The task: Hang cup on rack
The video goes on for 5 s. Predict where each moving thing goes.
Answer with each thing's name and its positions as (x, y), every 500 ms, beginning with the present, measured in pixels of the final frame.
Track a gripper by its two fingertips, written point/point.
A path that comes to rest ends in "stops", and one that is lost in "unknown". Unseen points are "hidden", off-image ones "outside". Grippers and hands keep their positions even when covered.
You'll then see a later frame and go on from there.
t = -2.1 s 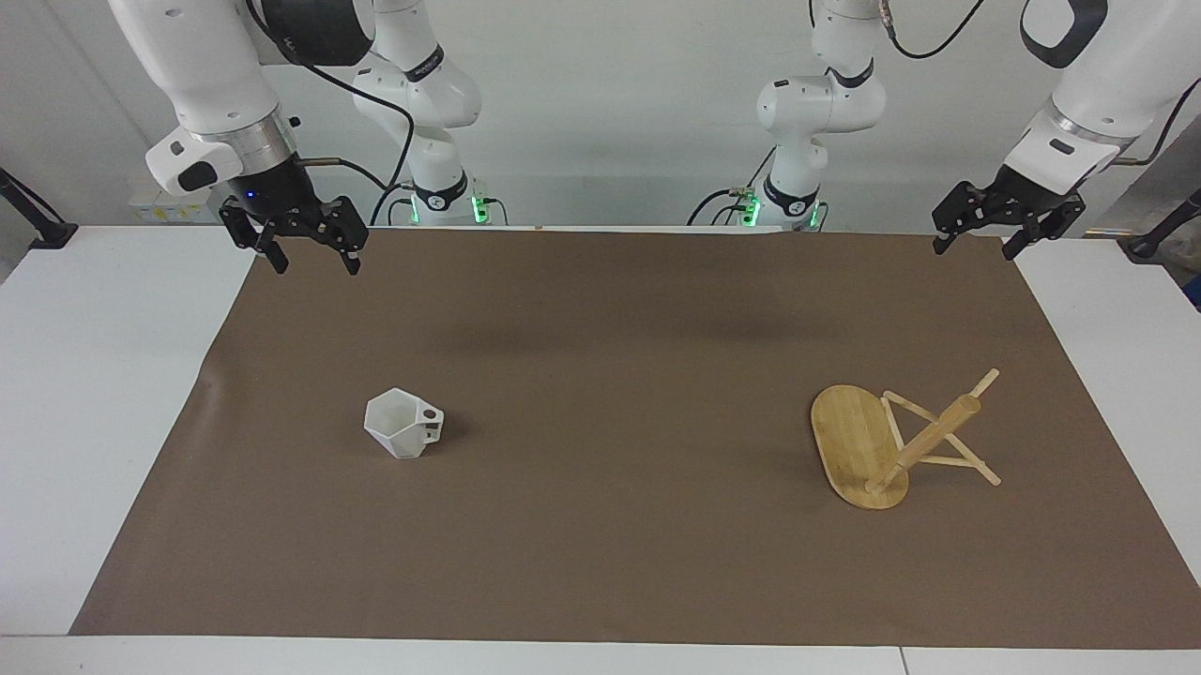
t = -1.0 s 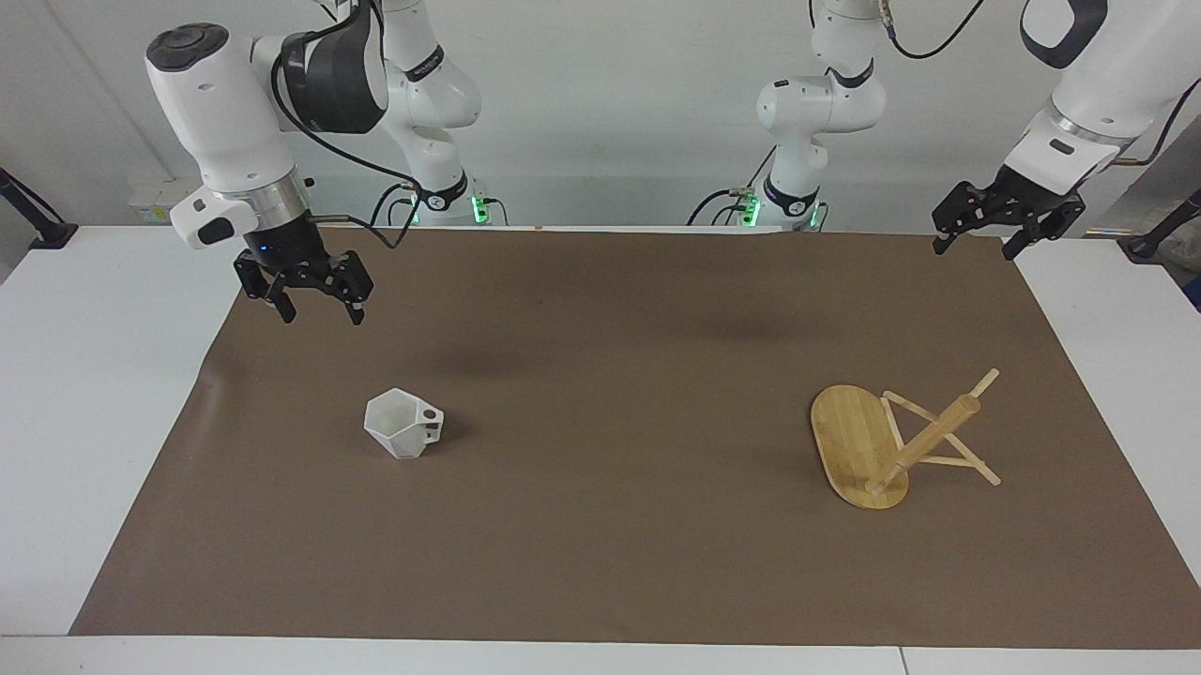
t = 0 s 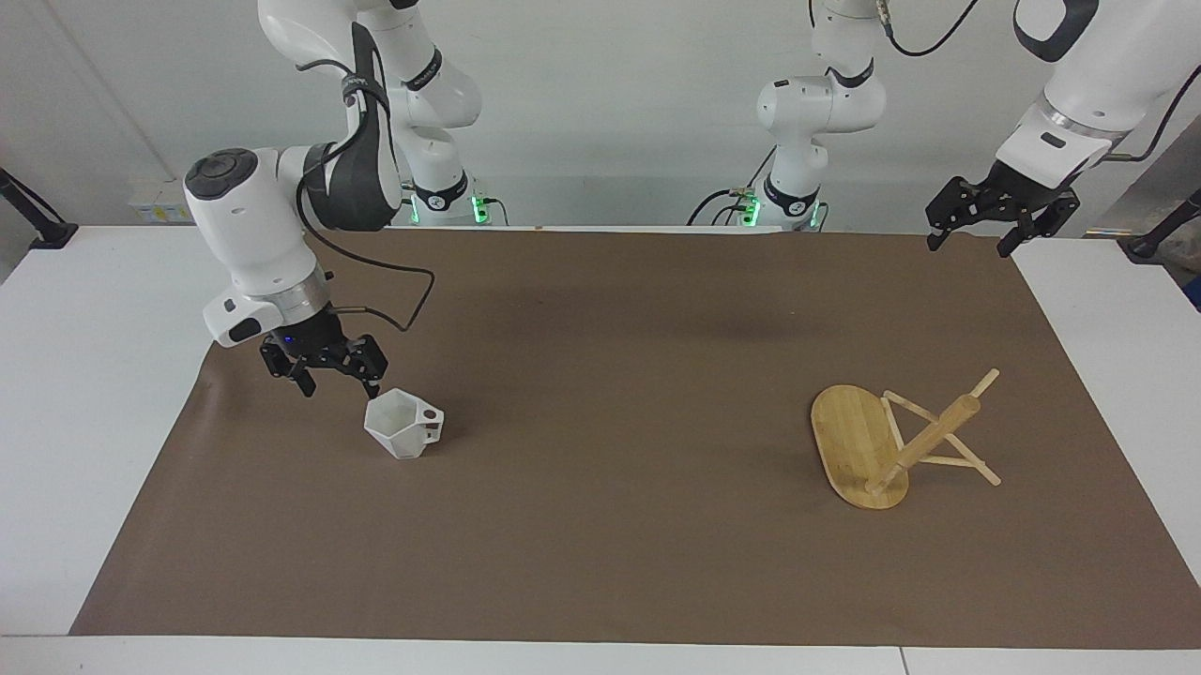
white hexagonal cup: (402, 424) (402, 424) (402, 424) (402, 424) (400, 425) (400, 423) (433, 389) (545, 309) (639, 258) (689, 255) (733, 247)
robot's left gripper: (937, 245)/(1003, 250) (927, 238)/(995, 244) (933, 240)/(1003, 247) (920, 248)/(989, 256) (910, 249)/(980, 258) (913, 253)/(984, 262) (913, 257)/(982, 263) (893, 262)/(954, 260) (833, 266)/(865, 248) (779, 292)/(781, 253) (786, 308)/(767, 256)
robot's right gripper: (312, 390)/(372, 392) (335, 410)/(392, 411) (328, 412)/(382, 416) (338, 419)/(387, 425) (361, 427)/(377, 428) (368, 429)/(369, 429) (387, 396)/(389, 396) (510, 317)/(513, 316) (604, 277)/(606, 276) (697, 267)/(699, 266) (698, 265)/(700, 264)

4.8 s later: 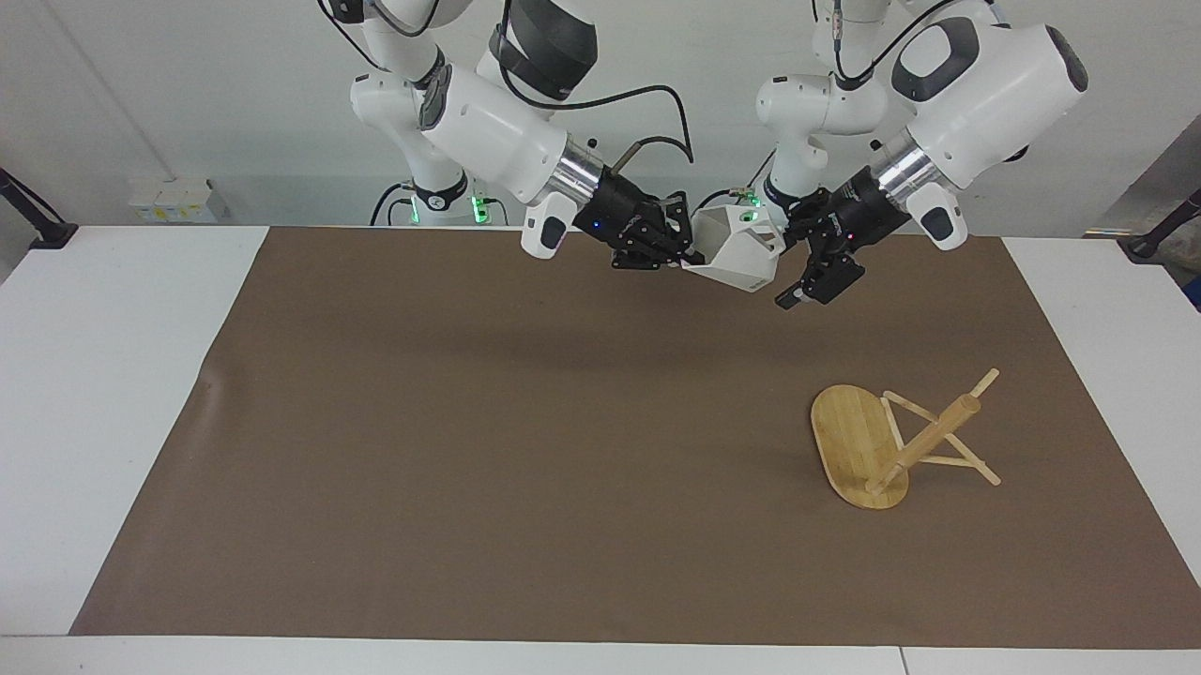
white hexagonal cup: (734, 248) (732, 246) (732, 246) (731, 247) (730, 248) (733, 251) (741, 266) (761, 305) (797, 360) (830, 396) (857, 410)
robot's left gripper: (784, 306)/(771, 257) (774, 310)/(753, 256) (763, 305)/(740, 250) (752, 296)/(737, 258) (753, 295)/(738, 257) (759, 299)/(742, 261) (765, 310)/(745, 272) (794, 340)/(765, 305) (821, 378)/(787, 349) (846, 402)/(810, 379) (859, 407)/(823, 388)
robot's right gripper: (699, 266)/(701, 265) (696, 265)/(698, 264) (697, 265)/(699, 264) (694, 268)/(696, 266) (695, 267)/(697, 265) (688, 272)/(705, 259) (665, 278)/(714, 242) (613, 301)/(671, 268) (467, 334)/(529, 317) (333, 340)/(401, 336) (299, 335)/(367, 334)

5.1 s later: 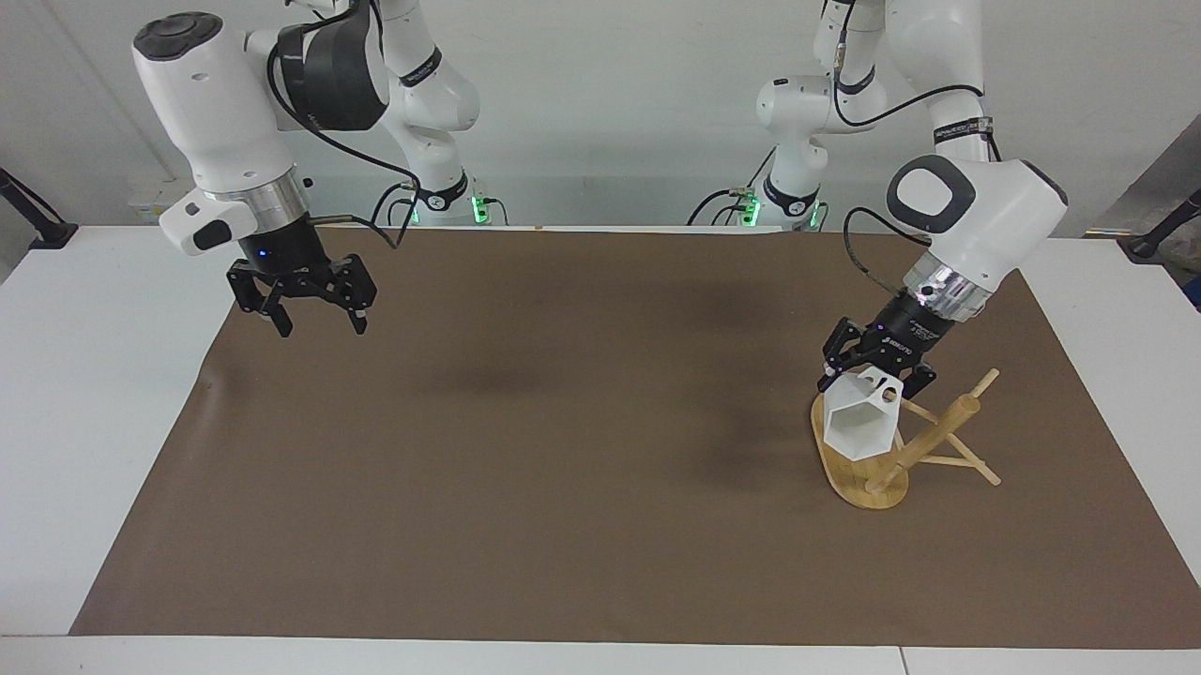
white hexagonal cup: (861, 412) (861, 422) (869, 426) (882, 429) (890, 434) stops
robot's left gripper: (861, 410)/(825, 391) (860, 418)/(825, 400) (863, 418)/(829, 402) (872, 418)/(840, 406) (883, 416)/(836, 399) (893, 404)/(840, 383) (916, 373)/(860, 341) (899, 353)/(860, 308) (884, 330)/(881, 288) (891, 318)/(921, 293) (899, 298)/(952, 292)
robot's right gripper: (290, 332)/(359, 329) (239, 302)/(307, 302) (241, 288)/(309, 287) (252, 288)/(318, 289) (243, 292)/(311, 294) stops

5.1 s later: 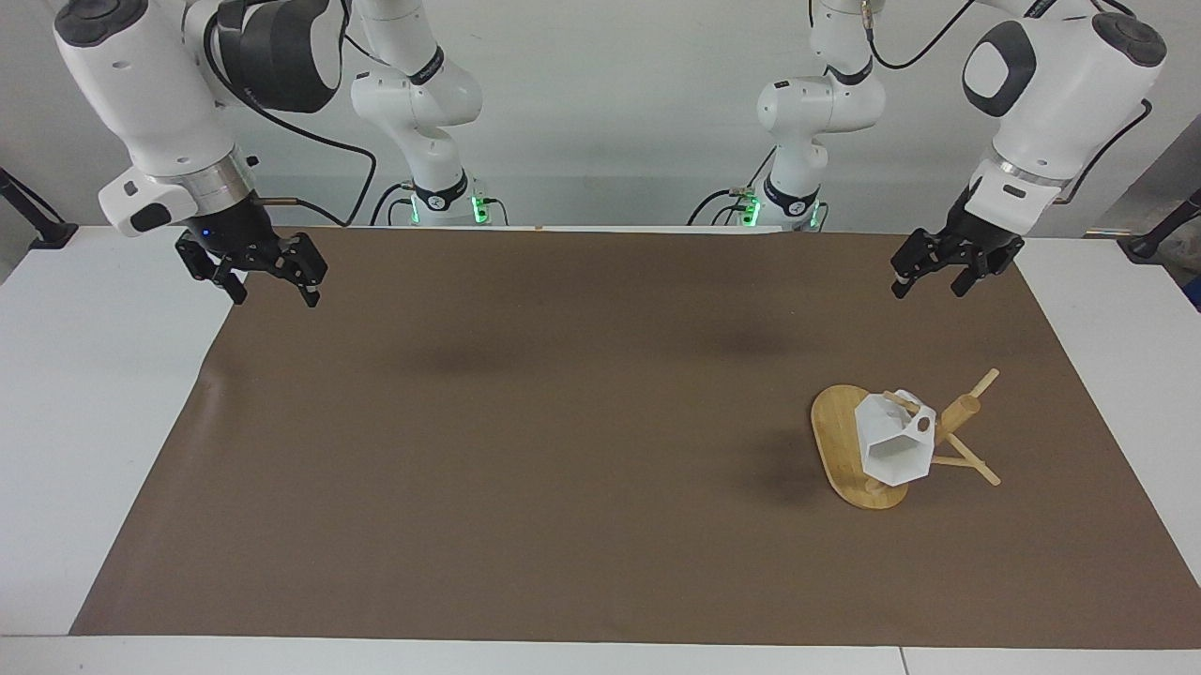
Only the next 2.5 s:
robot's left gripper: (903, 290)/(960, 289) (925, 254)/(994, 263) (925, 256)/(993, 266) (922, 254)/(991, 264) (913, 250)/(983, 262) (907, 244)/(978, 256)

